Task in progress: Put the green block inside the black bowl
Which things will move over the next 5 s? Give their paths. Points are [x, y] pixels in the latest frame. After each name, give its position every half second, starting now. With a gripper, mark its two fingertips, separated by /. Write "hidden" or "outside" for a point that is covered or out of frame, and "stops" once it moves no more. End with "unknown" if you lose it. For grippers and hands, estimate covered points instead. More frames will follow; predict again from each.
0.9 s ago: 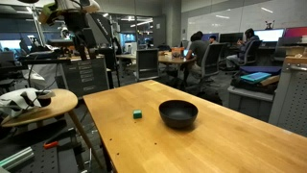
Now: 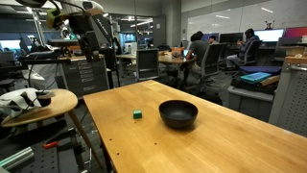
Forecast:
green block: [138, 114] [138, 114] [138, 114] [138, 114] [138, 114] [138, 114] [138, 114] [138, 111] [139, 103] [149, 90] [163, 88]
gripper: [98, 61]/[91, 62] [113, 72]/[110, 71] [125, 84]/[123, 81] [134, 97]/[130, 92] [136, 109]/[134, 102] [136, 112]/[135, 105] [135, 116]/[134, 111] [135, 117]/[135, 113] [137, 107]/[136, 104] [145, 92]/[144, 90] [161, 92]/[160, 89]

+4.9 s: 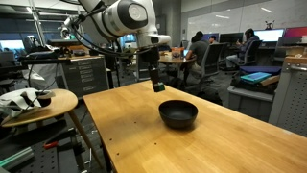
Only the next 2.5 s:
green block: [160, 87] [172, 92] [177, 103] [180, 112] [182, 115] [182, 115]
gripper: [157, 91]/[156, 89] [170, 96]/[168, 94] [175, 107]/[173, 103] [178, 117]/[176, 113] [180, 113]/[176, 105] [179, 102]/[174, 94]

